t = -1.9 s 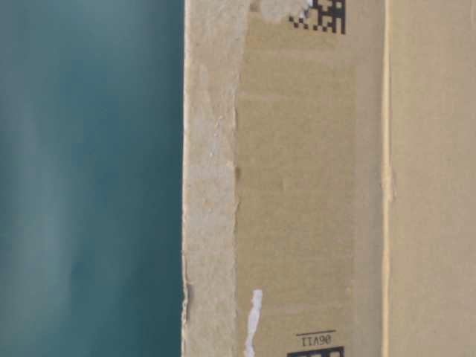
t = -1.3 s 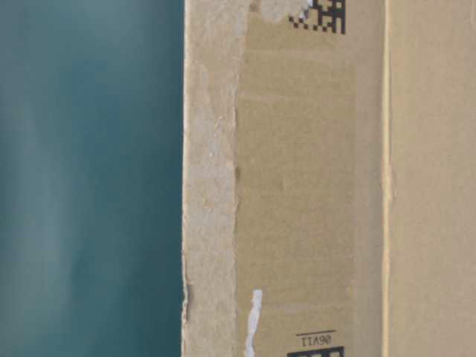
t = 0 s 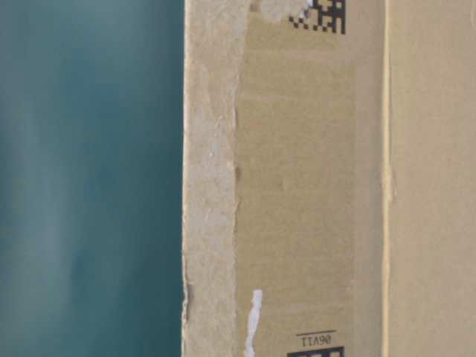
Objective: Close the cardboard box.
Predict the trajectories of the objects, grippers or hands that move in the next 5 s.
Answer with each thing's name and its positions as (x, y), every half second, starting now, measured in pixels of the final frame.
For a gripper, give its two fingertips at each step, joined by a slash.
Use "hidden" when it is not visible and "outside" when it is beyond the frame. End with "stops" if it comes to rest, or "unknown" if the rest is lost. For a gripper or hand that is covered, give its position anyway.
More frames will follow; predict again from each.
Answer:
left gripper: outside outside outside outside (269, 186)/(273, 191) (284, 151)/(289, 156) (292, 149)/(296, 154) (299, 148)/(304, 153) (304, 147)/(308, 152) stops
right gripper: outside outside outside (103, 18)/(108, 17) (103, 19)/(108, 18) (103, 19)/(108, 18) outside outside outside outside (237, 1)/(247, 0)

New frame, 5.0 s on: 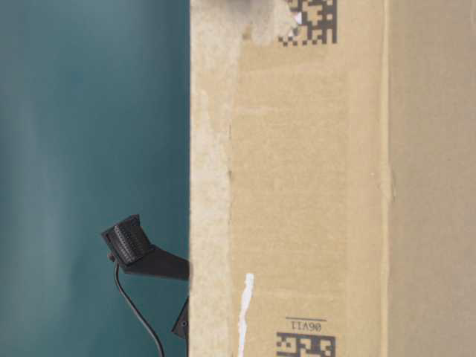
cardboard box: (332, 178) (365, 179) (366, 180) (358, 181) (358, 181) (357, 181) (355, 182) (352, 182) (356, 182) (370, 181) (384, 180)
left gripper: (305, 149)/(309, 154) (305, 149)/(309, 154) (292, 150)/(296, 155) (241, 157)/(247, 162) (240, 172)/(245, 176) (239, 186)/(243, 191) (237, 199)/(240, 205) (234, 210)/(238, 215) (245, 219)/(249, 225) (276, 227)/(281, 233) (307, 235)/(313, 242)
right gripper: (237, 1)/(247, 0) (317, 35)/(328, 31) (334, 45)/(344, 40) (340, 45)/(350, 40) (340, 45)/(350, 41) (340, 46)/(350, 41) (340, 46)/(350, 42) (339, 47)/(350, 42) (336, 50)/(346, 45) (328, 57)/(338, 52) (320, 64)/(329, 58)

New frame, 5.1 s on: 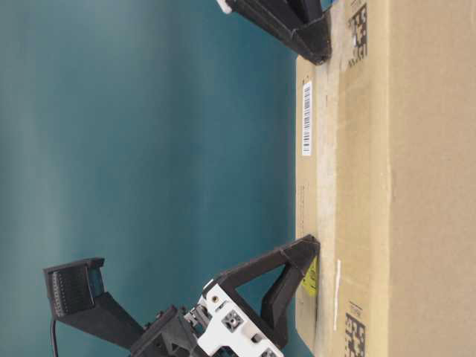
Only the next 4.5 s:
left gripper: (312, 237)/(318, 243) (301, 255)/(308, 262) (289, 274)/(298, 280) (277, 292)/(289, 299) (297, 330)/(309, 336) (314, 327)/(324, 332) stops

